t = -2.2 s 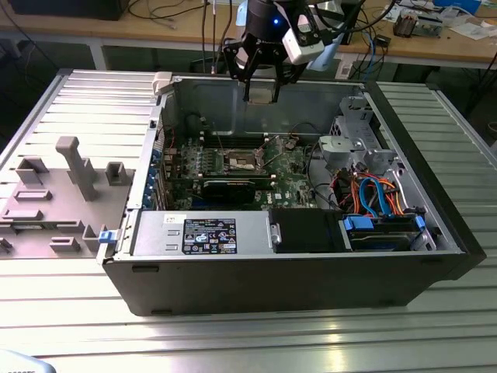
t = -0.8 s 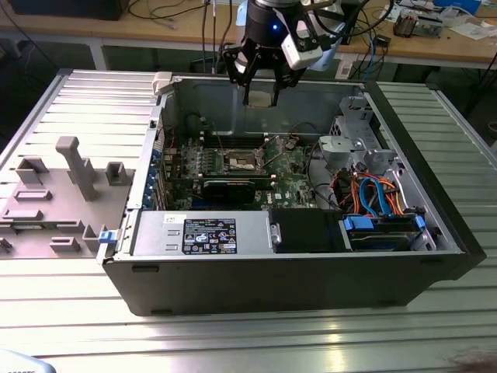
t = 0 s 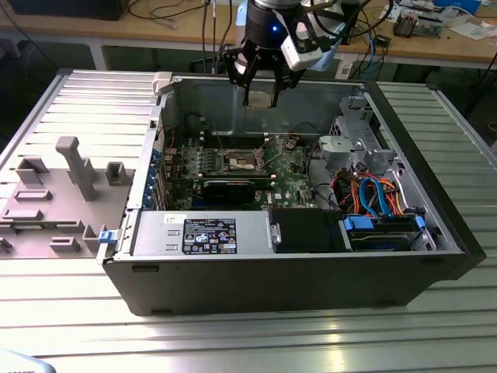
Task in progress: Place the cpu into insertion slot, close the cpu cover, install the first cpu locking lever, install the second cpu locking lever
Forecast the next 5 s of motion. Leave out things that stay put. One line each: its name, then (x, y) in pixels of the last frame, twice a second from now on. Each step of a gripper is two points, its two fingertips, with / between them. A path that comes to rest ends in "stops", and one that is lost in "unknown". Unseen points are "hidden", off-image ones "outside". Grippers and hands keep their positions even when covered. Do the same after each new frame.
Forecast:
silver CPU chip: (259, 100) (259, 101) (259, 102) (256, 104) (250, 107) stops
gripper: (271, 105)/(247, 103) (271, 105)/(247, 104) (271, 106)/(247, 104) (269, 107)/(246, 106) (261, 109)/(238, 108) (259, 112)/(236, 112) stops

